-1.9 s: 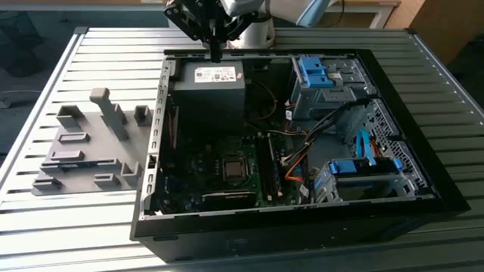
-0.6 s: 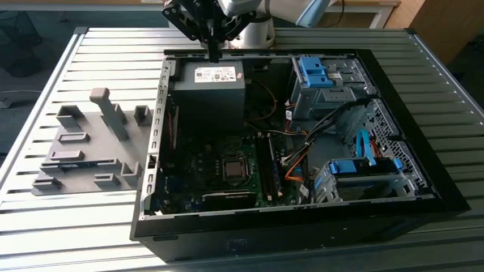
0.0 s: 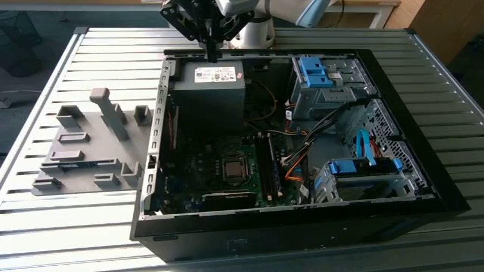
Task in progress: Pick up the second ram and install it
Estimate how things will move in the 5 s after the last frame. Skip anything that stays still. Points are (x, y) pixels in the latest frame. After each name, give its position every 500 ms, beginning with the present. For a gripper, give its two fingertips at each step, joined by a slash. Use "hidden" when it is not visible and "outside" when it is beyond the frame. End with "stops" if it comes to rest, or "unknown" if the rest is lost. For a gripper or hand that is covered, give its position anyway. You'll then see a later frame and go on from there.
gripper: (212, 64)/(212, 64) (211, 64)/(211, 64) (210, 64)/(210, 64) (209, 64)/(209, 64) (208, 64)/(208, 64) (207, 64)/(207, 64) (206, 64)/(206, 64) (204, 65)/(204, 65) (203, 65)/(202, 65) stops

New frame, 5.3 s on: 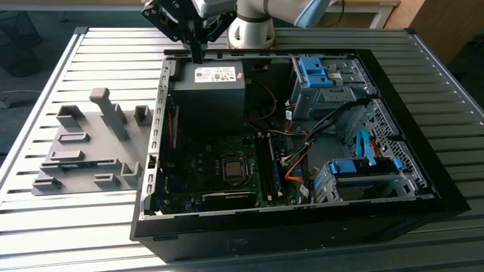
gripper: (198, 65)/(198, 65) (196, 65)/(196, 65) (194, 65)/(194, 65) (193, 65)/(193, 65) (191, 65)/(191, 65) (190, 66)/(189, 66) (187, 66)/(187, 66) (184, 66)/(184, 66) (181, 66)/(181, 66) (179, 66)/(178, 66) (176, 67)/(176, 67)

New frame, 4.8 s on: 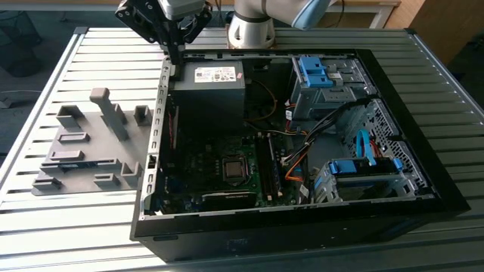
gripper: (177, 66)/(177, 66) (175, 67)/(174, 67) (172, 67)/(172, 67) (170, 67)/(170, 67) (168, 68)/(167, 68) (165, 68)/(165, 68) (163, 68)/(162, 68) (160, 68)/(160, 68) (158, 69)/(157, 69) (155, 69)/(155, 69) (153, 69)/(153, 69)

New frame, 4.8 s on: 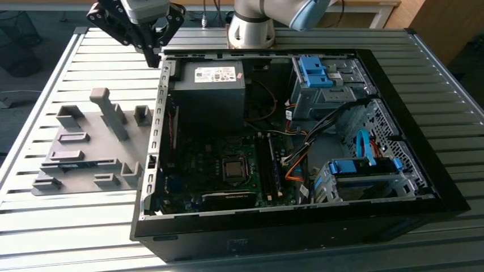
gripper: (154, 69)/(154, 69) (152, 69)/(151, 69) (149, 70)/(148, 70) (146, 70)/(145, 70) (143, 70)/(143, 70) (140, 70)/(140, 70) (137, 71)/(137, 71) (134, 71)/(133, 71) (131, 71)/(130, 71) (128, 71)/(127, 71) (124, 72)/(124, 72)

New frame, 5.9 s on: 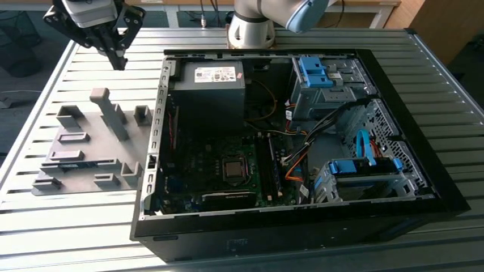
gripper: (119, 72)/(119, 72) (116, 72)/(116, 72) (110, 72)/(110, 72) (106, 75)/(105, 75) (101, 79)/(101, 79) (95, 83)/(95, 83) (88, 85)/(87, 85) (79, 87)/(78, 87) (68, 89)/(68, 89) (59, 92)/(58, 92) (56, 92)/(55, 92)

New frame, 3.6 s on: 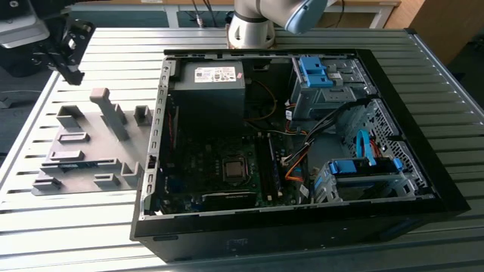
gripper: (77, 87)/(76, 87) (66, 90)/(66, 90) (58, 92)/(57, 92) (54, 93)/(54, 93) (45, 97)/(44, 97) (42, 98)/(41, 98) stops

